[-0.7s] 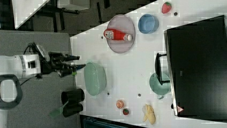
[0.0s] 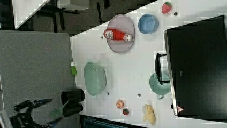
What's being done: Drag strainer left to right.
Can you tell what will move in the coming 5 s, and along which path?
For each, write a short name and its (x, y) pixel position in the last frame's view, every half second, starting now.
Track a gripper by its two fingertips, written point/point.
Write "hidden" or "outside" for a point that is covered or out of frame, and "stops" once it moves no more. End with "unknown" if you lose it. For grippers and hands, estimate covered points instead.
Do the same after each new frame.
green oval strainer: (95, 79) (95, 79) (95, 79) (95, 79) (96, 80) (98, 79) (103, 77) (110, 76) (119, 76) (128, 75) (133, 75)
black robot gripper: (52, 100)/(62, 118) (64, 91)/(72, 106) (76, 82)/(81, 94) (87, 77)/(90, 89) (97, 76)/(99, 88) (104, 74)/(106, 87) (107, 71)/(109, 86) (114, 70)/(116, 86) (124, 69)/(126, 86) (134, 69)/(135, 86) (141, 67)/(142, 85)

